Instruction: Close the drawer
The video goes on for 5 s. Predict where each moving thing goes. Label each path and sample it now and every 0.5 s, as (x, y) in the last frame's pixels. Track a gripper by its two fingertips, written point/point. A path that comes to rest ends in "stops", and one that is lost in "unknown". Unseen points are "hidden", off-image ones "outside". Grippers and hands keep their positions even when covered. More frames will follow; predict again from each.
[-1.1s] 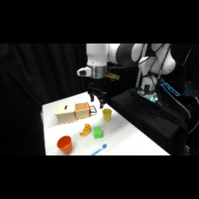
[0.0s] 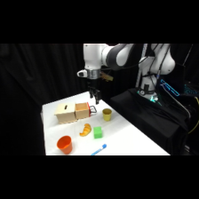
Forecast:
wooden drawer with red front: (83, 111) (83, 111) (83, 111) (83, 111) (83, 111) (83, 111) (82, 111) (80, 111) (78, 112) (75, 112) (72, 113)
gripper: (92, 97)/(97, 104) (94, 99)/(98, 106) (96, 102)/(99, 108) (95, 105)/(97, 111) (94, 108)/(96, 115) (93, 110)/(94, 117) (91, 110)/(91, 116) (89, 110)/(89, 117) (88, 111)/(88, 118) (84, 111)/(85, 118) (80, 111)/(81, 118)

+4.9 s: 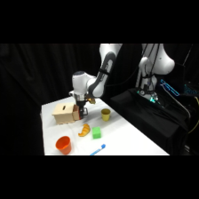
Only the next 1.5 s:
wooden drawer with red front: (73, 113) (68, 113) stops
gripper: (82, 111)/(82, 118) (77, 111)/(77, 118) (75, 110)/(74, 118) (75, 107)/(77, 114)

